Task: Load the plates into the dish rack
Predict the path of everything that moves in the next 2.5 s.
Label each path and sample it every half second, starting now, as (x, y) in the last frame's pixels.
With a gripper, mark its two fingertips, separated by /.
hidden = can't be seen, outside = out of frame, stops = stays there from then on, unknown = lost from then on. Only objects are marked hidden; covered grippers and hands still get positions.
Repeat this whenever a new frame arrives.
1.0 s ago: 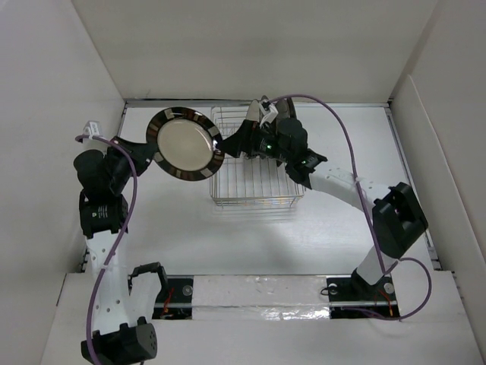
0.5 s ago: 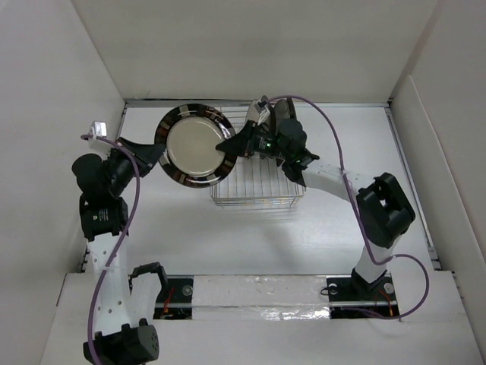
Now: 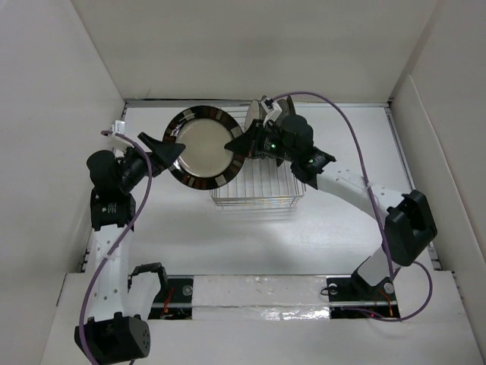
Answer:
cream plate with dark striped rim: (204, 148) (254, 112) (252, 129) (241, 131) stops
robot's left gripper: (172, 152)/(184, 145) (198, 159)/(214, 160) (204, 168)/(224, 172) (186, 166)/(207, 167) (180, 165)/(202, 164) (176, 164)/(198, 162)
robot's right gripper: (228, 142)/(228, 142) (271, 105)/(272, 105) (268, 105)/(268, 105) (252, 113)/(253, 113) (243, 120)/(249, 119) (243, 113)/(271, 113)

